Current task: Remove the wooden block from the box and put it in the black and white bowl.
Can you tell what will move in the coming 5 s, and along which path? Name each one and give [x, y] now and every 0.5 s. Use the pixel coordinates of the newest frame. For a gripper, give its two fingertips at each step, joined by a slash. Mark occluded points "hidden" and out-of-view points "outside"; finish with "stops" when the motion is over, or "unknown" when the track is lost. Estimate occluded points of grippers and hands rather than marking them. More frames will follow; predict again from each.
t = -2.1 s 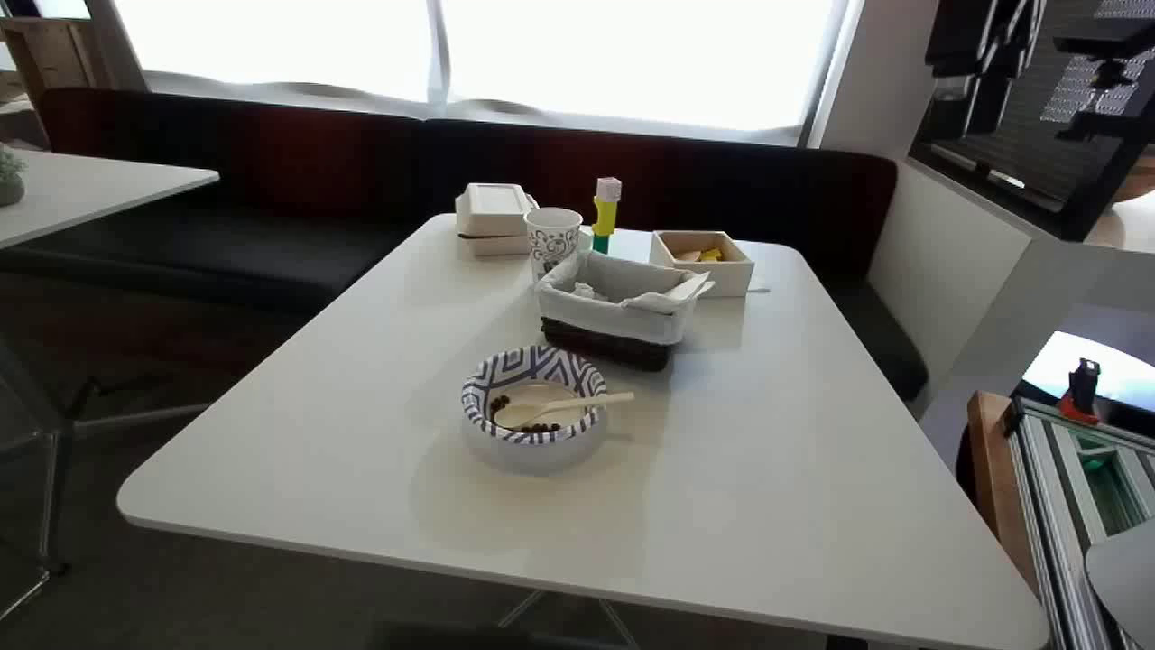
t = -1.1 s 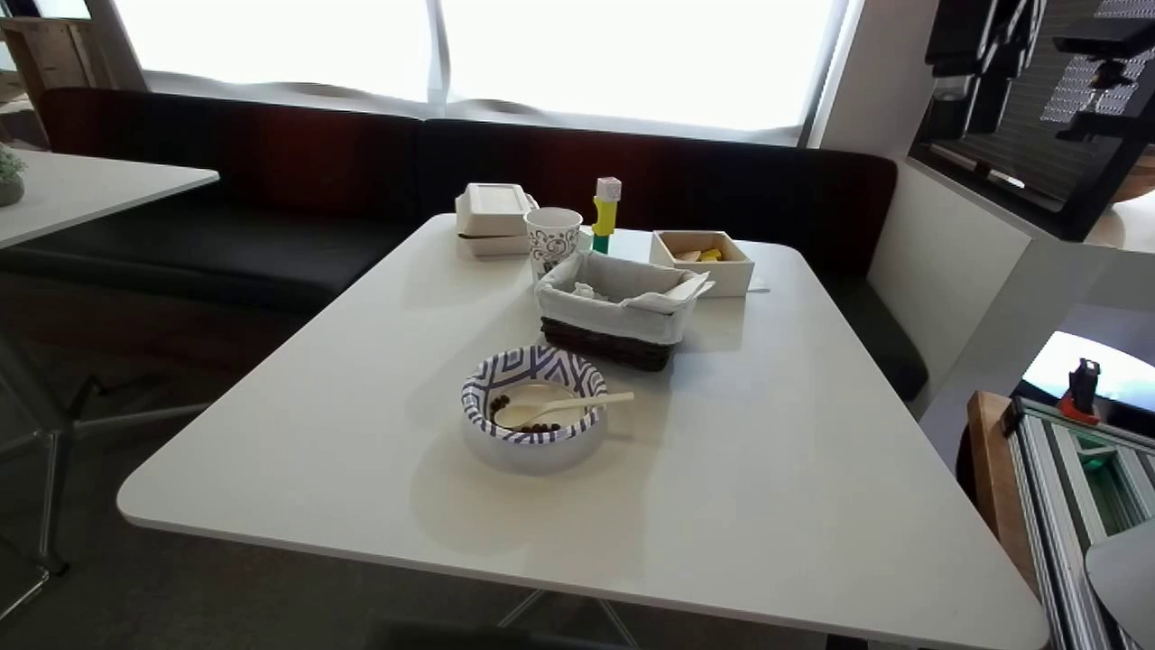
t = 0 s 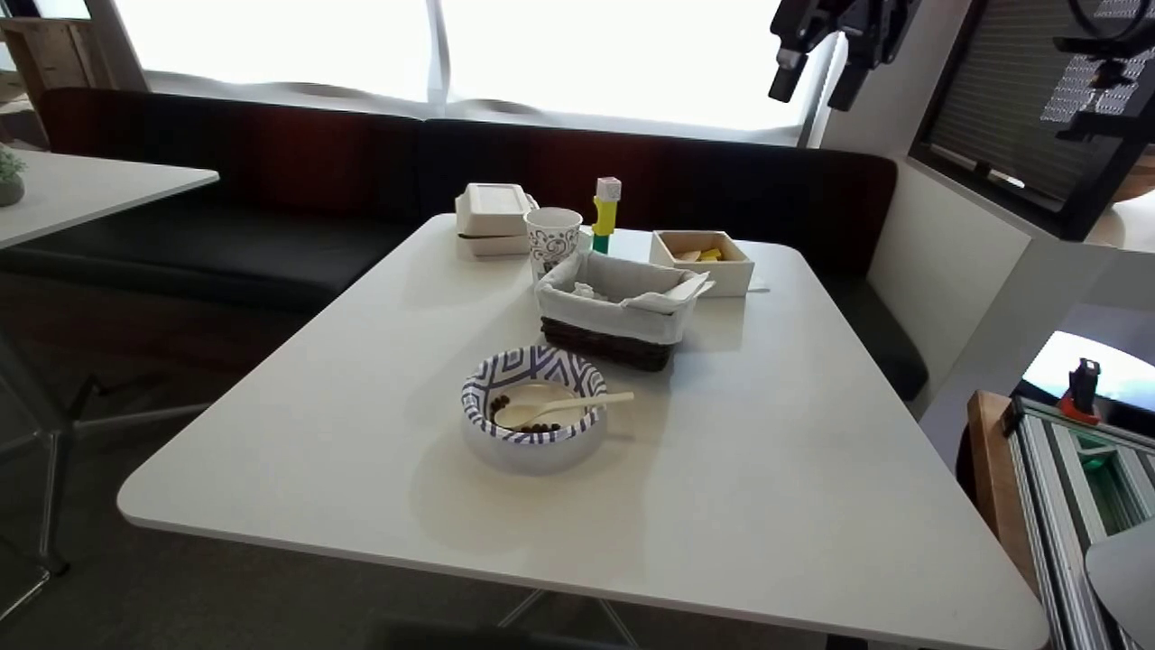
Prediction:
gripper: [834, 109]/[780, 103] [768, 138]/[713, 119] [744, 171]/[692, 149] [741, 166]/[689, 144] [715, 180]/[666, 157] [699, 204]/[663, 188] [698, 235]/[675, 225] [699, 253]/[678, 244] stops

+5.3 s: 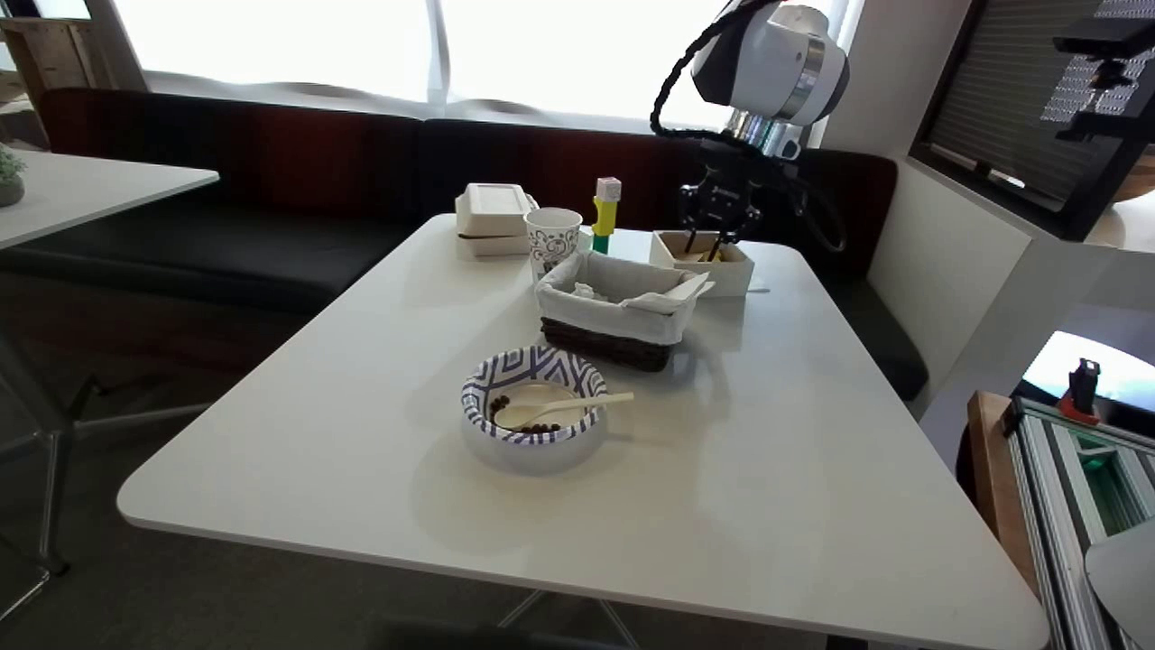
wooden block: [693, 260] [692, 259] [691, 258] [689, 256] [683, 254] [677, 251] [688, 230] [687, 212] [684, 208] [680, 214] [663, 225]
gripper: [710, 260]/[689, 252] [710, 264]/[685, 255] [702, 262]/[675, 253] [703, 261]/[670, 253] [683, 259]/[667, 255] [676, 249]/[671, 248] [691, 230]/[687, 229] [698, 207]/[693, 206] [689, 203]/[683, 201] [684, 209]/[679, 207] [665, 231]/[660, 230]

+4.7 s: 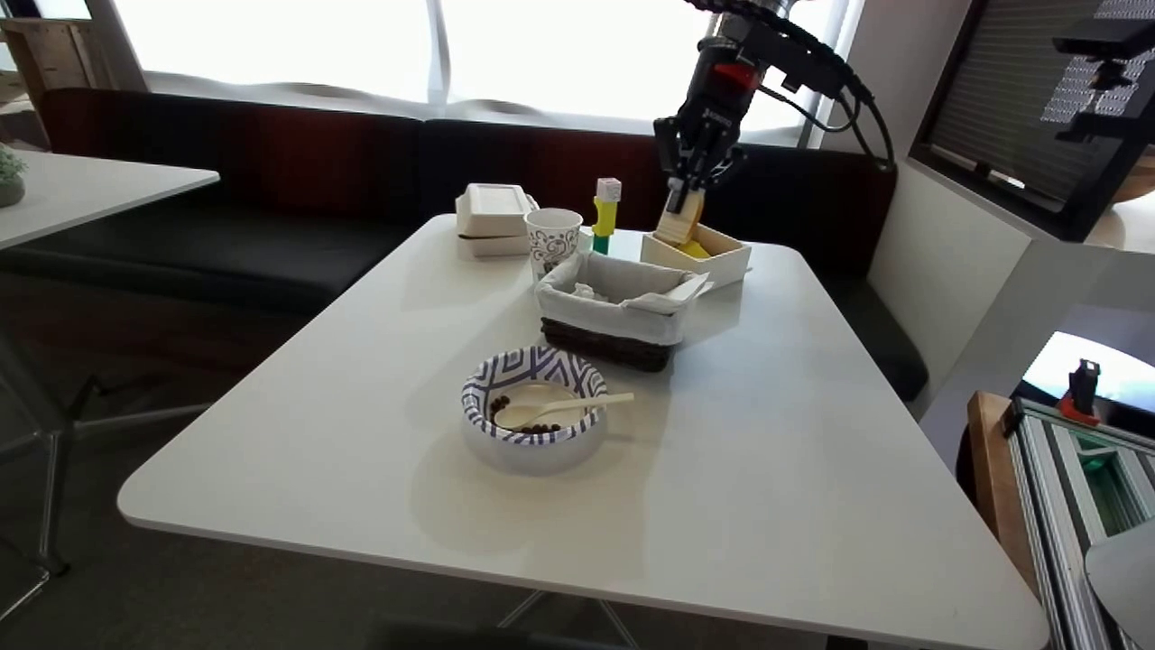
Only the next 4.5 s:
wooden block: [679, 217] [655, 229] [632, 241] [589, 272] [541, 308] [526, 346] [522, 380] [523, 392] stops
gripper: [682, 216]/[676, 215] [649, 237]/[644, 235] [625, 242]/[620, 240] [595, 270]/[590, 269] [539, 303]/[533, 302] [526, 341]/[519, 341] [525, 375]/[519, 375] [539, 375]/[501, 377] [559, 332]/[493, 339] [604, 174]/[525, 192]

